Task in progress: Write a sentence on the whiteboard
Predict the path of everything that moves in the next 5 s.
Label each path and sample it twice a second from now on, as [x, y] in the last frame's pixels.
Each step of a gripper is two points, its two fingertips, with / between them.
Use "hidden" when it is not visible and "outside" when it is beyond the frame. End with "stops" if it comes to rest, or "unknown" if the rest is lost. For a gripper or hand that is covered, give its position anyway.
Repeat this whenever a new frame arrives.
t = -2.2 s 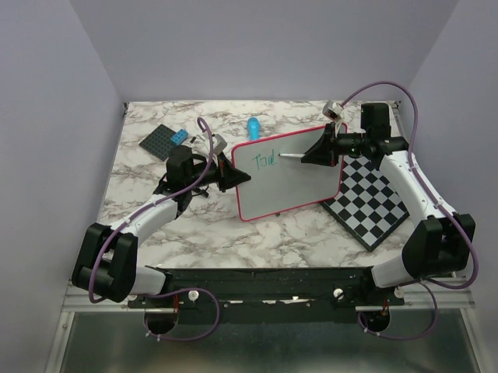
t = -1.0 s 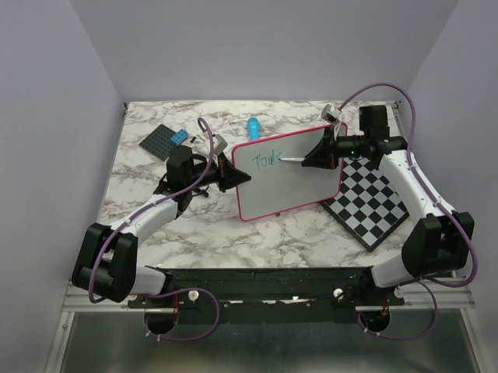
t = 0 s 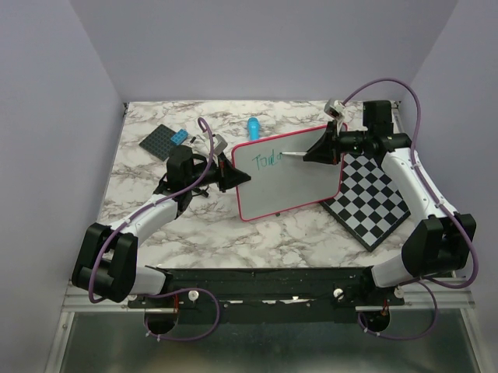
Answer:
white marker pen: [298, 154] [299, 154] [300, 154] [301, 154] [304, 152] [306, 152] [305, 159] [303, 166] [303, 162] [312, 155] [315, 152]
robot's right gripper: [304, 156]/[305, 155] [306, 160]/[306, 159] [308, 158]/[308, 156] [308, 157]/[308, 156] [310, 160]/[310, 159] [313, 152]/[313, 151] [311, 165]/[312, 163] [308, 168]/[309, 167] [307, 164]/[307, 163] [317, 158]/[318, 157] [322, 156]/[323, 154]

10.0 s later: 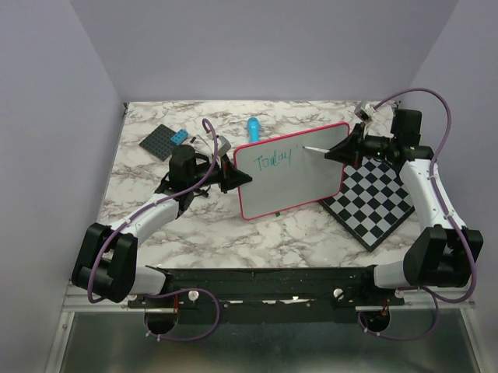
white marker pen: [320, 150] [319, 152] [318, 154] [318, 156] [317, 159] [312, 160] [314, 160] [316, 157] [319, 154] [322, 156] [325, 156]
robot's right gripper: [326, 154]/[327, 153] [321, 156]/[321, 155] [321, 158]/[322, 157] [325, 160]/[326, 159] [323, 163]/[323, 162] [318, 163]/[319, 162] [319, 163]/[319, 162] [323, 162]/[324, 161] [325, 156]/[325, 155] [329, 161]/[330, 159] [332, 159]/[333, 157]

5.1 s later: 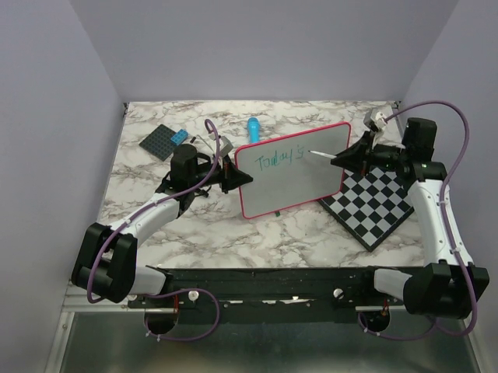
white marker pen: [325, 155] [326, 158] [326, 161] [332, 156] [341, 146] [338, 150] [337, 147] [335, 148] [333, 151] [330, 155] [329, 157]
robot's right gripper: [332, 159]/[333, 158] [332, 164]/[333, 163] [332, 165]/[333, 163] [334, 165]/[334, 164] [347, 150]/[348, 149] [344, 157]/[345, 156] [342, 151]/[343, 150] [340, 151]/[341, 149] [336, 154]/[337, 153] [336, 158]/[337, 157] [337, 163]/[338, 162]

